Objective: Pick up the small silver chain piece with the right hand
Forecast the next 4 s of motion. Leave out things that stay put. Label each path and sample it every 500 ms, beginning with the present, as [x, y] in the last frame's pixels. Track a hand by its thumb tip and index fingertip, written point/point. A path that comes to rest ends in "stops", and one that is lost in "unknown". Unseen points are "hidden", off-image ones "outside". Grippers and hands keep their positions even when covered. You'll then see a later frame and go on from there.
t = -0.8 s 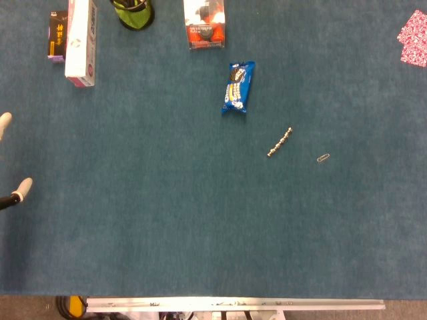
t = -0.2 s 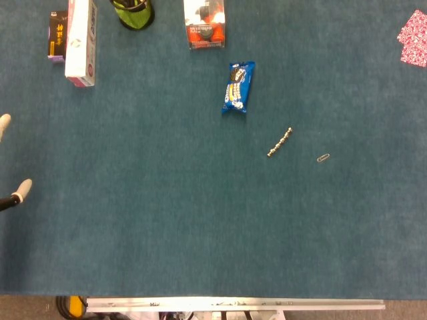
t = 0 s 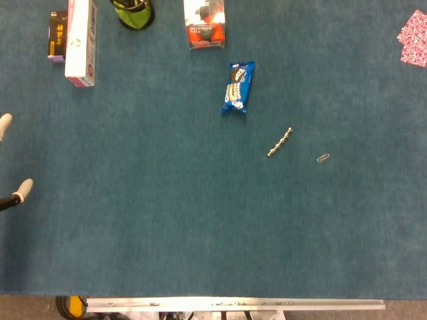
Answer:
small silver chain piece: [280, 142] [280, 142] [280, 142] [280, 142] [280, 142] [280, 142] [280, 142] [280, 140] [295, 137]
left robot hand: [30, 181]/[9, 115] [26, 183]/[3, 118] [23, 183]/[0, 119] [20, 183]/[0, 120] [17, 183]/[0, 120] stops
right robot hand: outside [379, 151]/[383, 135] [321, 153]/[320, 143] [298, 156]/[288, 142] [282, 155]/[273, 143] [276, 155]/[268, 146] [274, 154]/[268, 147] [274, 152]/[269, 147] [287, 148]/[283, 143]

